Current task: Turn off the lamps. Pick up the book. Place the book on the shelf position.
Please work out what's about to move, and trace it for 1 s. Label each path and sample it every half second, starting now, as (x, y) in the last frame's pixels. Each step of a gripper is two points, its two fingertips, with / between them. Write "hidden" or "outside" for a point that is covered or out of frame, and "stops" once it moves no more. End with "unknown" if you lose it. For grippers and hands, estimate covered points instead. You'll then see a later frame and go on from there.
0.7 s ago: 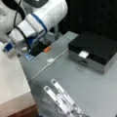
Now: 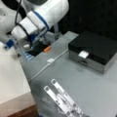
gripper: (5, 50)/(7, 52) (19, 36)/(24, 39) (34, 29)/(42, 29)

